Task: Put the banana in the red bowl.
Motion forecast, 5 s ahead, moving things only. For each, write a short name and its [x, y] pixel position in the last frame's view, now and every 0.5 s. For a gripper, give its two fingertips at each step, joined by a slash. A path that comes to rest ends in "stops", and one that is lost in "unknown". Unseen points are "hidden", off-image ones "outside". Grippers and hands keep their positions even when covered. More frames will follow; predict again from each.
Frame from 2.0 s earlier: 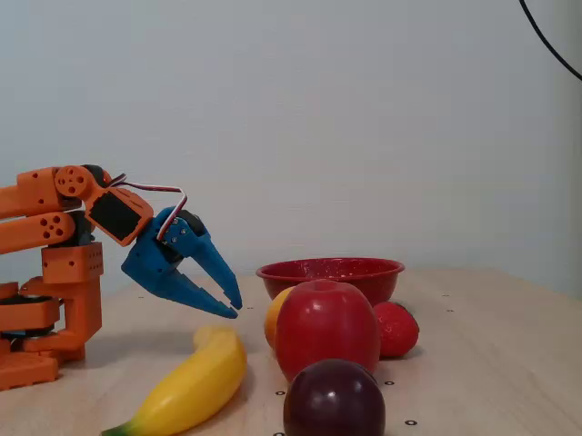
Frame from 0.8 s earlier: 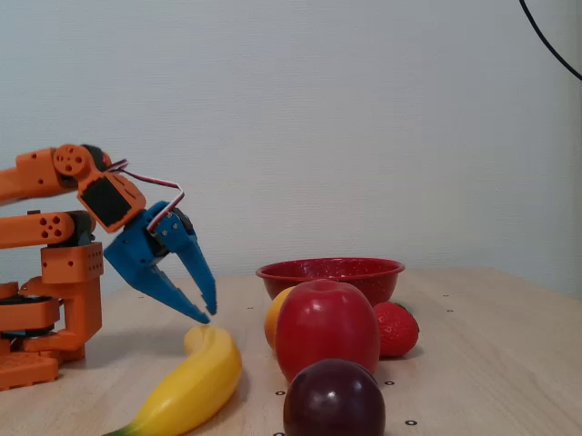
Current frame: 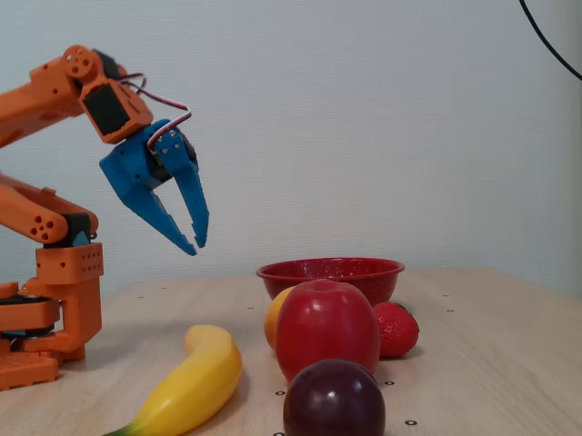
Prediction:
blue gripper: [195, 253]/[202, 246] [159, 279]/[208, 275] [124, 304]/[214, 304] [117, 327]/[230, 326] [122, 349]/[245, 344] [129, 370]/[258, 360] [140, 383]/[268, 371] [149, 394]/[278, 381] [153, 395]/[281, 385] [157, 395]/[272, 388] [163, 392]/[253, 391]

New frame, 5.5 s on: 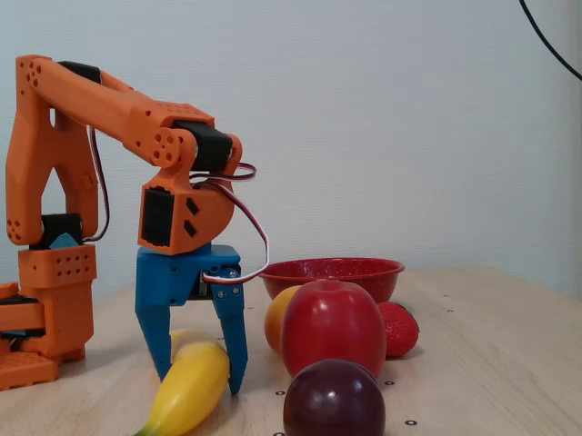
yellow banana: [188, 384] [162, 363] [178, 298] [240, 236] [275, 207] [298, 215] [304, 237] [304, 251] [304, 257] stops
blue gripper: [169, 389]/[235, 393] [148, 361]/[212, 374] [170, 296]/[233, 316] [232, 238]/[290, 256] [275, 221]/[315, 213] [302, 234]/[327, 214] [317, 240]/[331, 223] [329, 228]/[336, 219] [321, 214]/[326, 206] [293, 227]/[298, 218] [252, 284]/[256, 274]

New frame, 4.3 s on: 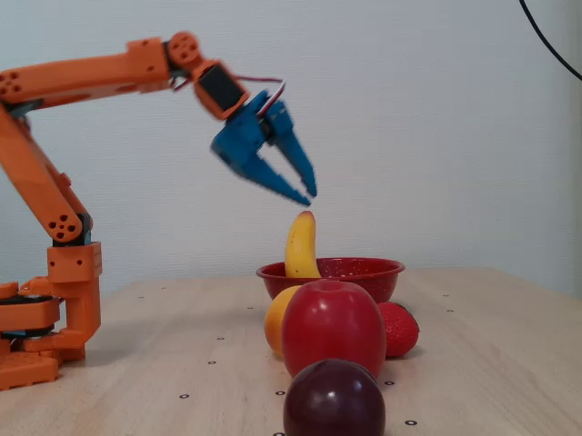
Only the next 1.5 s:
blue gripper: [309, 204]/[315, 195] [268, 261]/[273, 252] [255, 285]/[258, 275] [258, 287]/[261, 277]

